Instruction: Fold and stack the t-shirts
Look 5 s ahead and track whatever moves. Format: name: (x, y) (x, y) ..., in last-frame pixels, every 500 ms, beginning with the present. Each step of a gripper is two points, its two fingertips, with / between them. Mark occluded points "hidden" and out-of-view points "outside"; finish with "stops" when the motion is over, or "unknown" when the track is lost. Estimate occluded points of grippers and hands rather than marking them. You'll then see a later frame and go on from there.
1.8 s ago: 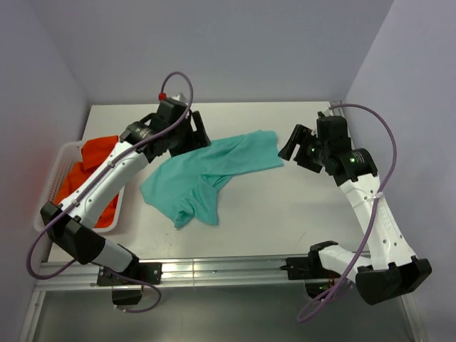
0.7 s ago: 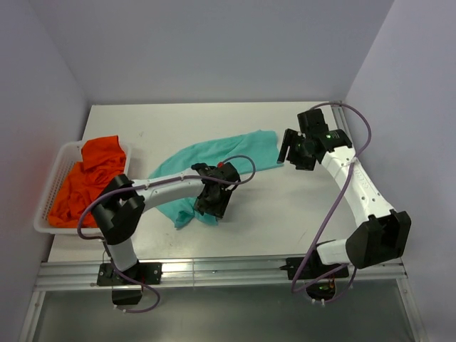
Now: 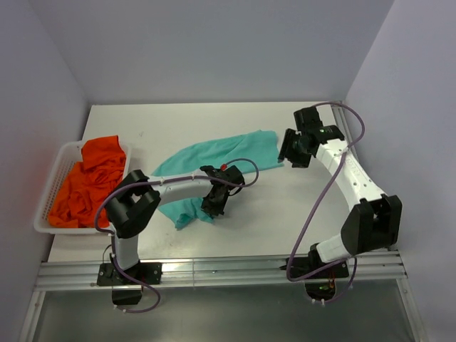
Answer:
teal t-shirt: (207, 172) (207, 172) (207, 172) (212, 170) (225, 165) (238, 161) stops
robot's left gripper: (213, 216)/(213, 216) (211, 209)/(211, 209) (208, 208)/(208, 208) (207, 206)/(207, 206) (217, 150)/(217, 150) (137, 107)/(137, 107) (173, 101)/(173, 101) (177, 108)/(189, 102) (157, 100)/(174, 86) (183, 152)/(203, 144) (182, 188)/(200, 183)
robot's right gripper: (279, 161)/(292, 165) (269, 163)/(286, 169) (272, 165)/(283, 169) (278, 164)/(278, 164) (284, 121)/(284, 121) (376, 113)/(376, 113) (359, 104)/(359, 104) (306, 106)/(306, 106) (306, 90)/(325, 105) (307, 140)/(327, 155) (300, 180)/(304, 182)

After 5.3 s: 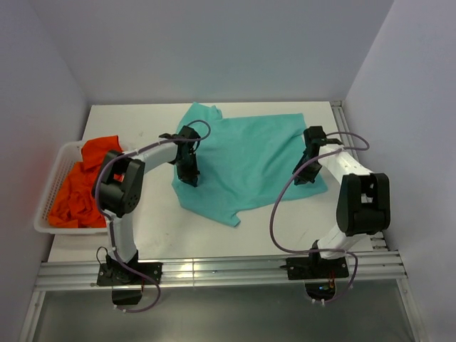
teal t-shirt: (240, 161) (240, 156) (239, 155) (239, 155) (239, 155) (239, 155) (241, 154) (247, 150) stops
robot's left gripper: (195, 185)/(196, 185) (191, 175)/(191, 175) (173, 160)/(190, 156) (171, 199)/(185, 194) (184, 202)/(197, 197) (193, 201)/(195, 200) (189, 182)/(189, 182) (201, 159)/(220, 155) (182, 156)/(202, 151) (190, 174)/(208, 168) (195, 169)/(211, 163)
robot's right gripper: (296, 184)/(296, 184) (300, 199)/(300, 199) (302, 170)/(316, 182) (307, 168)/(321, 180) (307, 174)/(321, 186) (307, 176)/(321, 188) (309, 176)/(323, 187) (310, 176)/(324, 187) (309, 179)/(323, 190) stops

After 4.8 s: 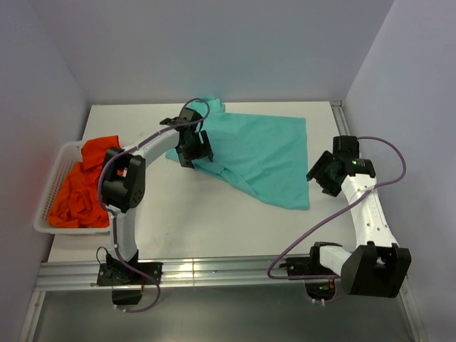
teal t-shirt: (247, 150) (247, 150) (247, 150) (247, 150) (247, 150) (247, 150) (247, 150) (247, 150) (247, 150) (244, 152) (234, 158)
robot's left gripper: (195, 167)/(212, 161) (194, 169)/(211, 163) (199, 160)/(213, 155) (192, 160)/(207, 154) (192, 154)/(206, 149) (192, 164)/(206, 159) (197, 160)/(211, 155) (201, 160)/(209, 157) (204, 154)/(204, 154) (194, 150)/(194, 150) (179, 205)/(186, 203)

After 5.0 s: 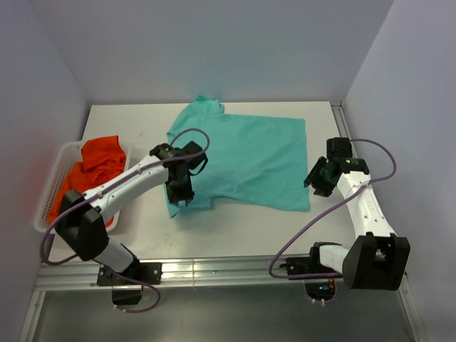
teal t-shirt: (234, 158) (233, 163) (232, 164) (222, 173) stops
robot's left gripper: (179, 205)/(186, 203) (170, 204)/(196, 199) (179, 187)/(187, 186) (174, 202)/(178, 201) (166, 200)/(185, 196) (159, 182)/(182, 174) (154, 237)/(171, 231) (160, 249)/(179, 241) (167, 252)/(180, 243) (176, 240)/(176, 240) (180, 230)/(180, 230)
robot's right gripper: (305, 186)/(314, 192) (304, 184)/(315, 192) (294, 171)/(294, 171) (289, 185)/(289, 185) (293, 183)/(298, 187) (311, 158)/(329, 172) (298, 209)/(315, 224) (296, 203)/(313, 218) (298, 203)/(315, 217) (294, 209)/(309, 223) (295, 209)/(308, 223)

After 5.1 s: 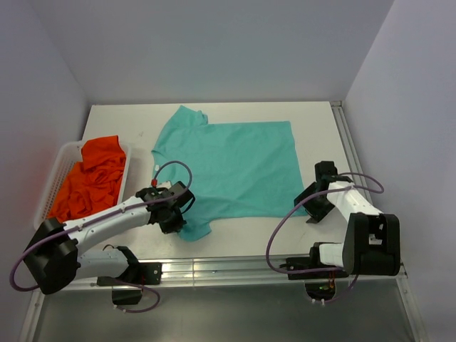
teal t-shirt: (222, 173) (222, 172) (226, 166) (228, 161) stops
robot's left gripper: (178, 229)/(178, 229) (175, 226)/(175, 226) (174, 211)/(174, 211) (180, 171)/(180, 171) (165, 146)/(186, 137) (154, 180)/(176, 170) (162, 168)/(183, 158) (169, 165)/(187, 157) (172, 167)/(185, 162) (178, 163)/(180, 163) (176, 163)/(180, 161)
robot's right gripper: (296, 209)/(307, 220) (302, 210)/(302, 210) (311, 202)/(311, 202) (308, 175)/(308, 175) (297, 134)/(314, 149) (297, 168)/(314, 181) (294, 155)/(309, 167) (295, 161)/(303, 167) (297, 165)/(300, 167) stops

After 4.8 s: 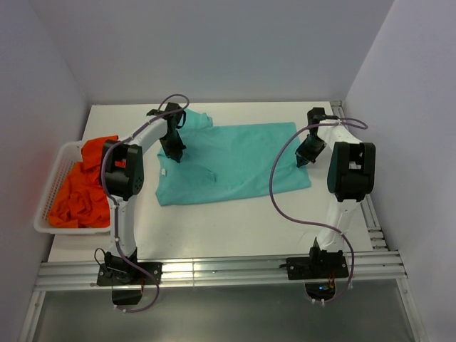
robot's left gripper: (179, 161)/(179, 161) (172, 164)/(184, 159) (180, 149)/(189, 144) (180, 165)/(187, 162) (185, 164)/(185, 164) (181, 161)/(181, 161) (180, 163)/(180, 163) (180, 163)/(180, 163) (180, 163)/(180, 163) (179, 163)/(179, 163) (175, 155)/(175, 155)

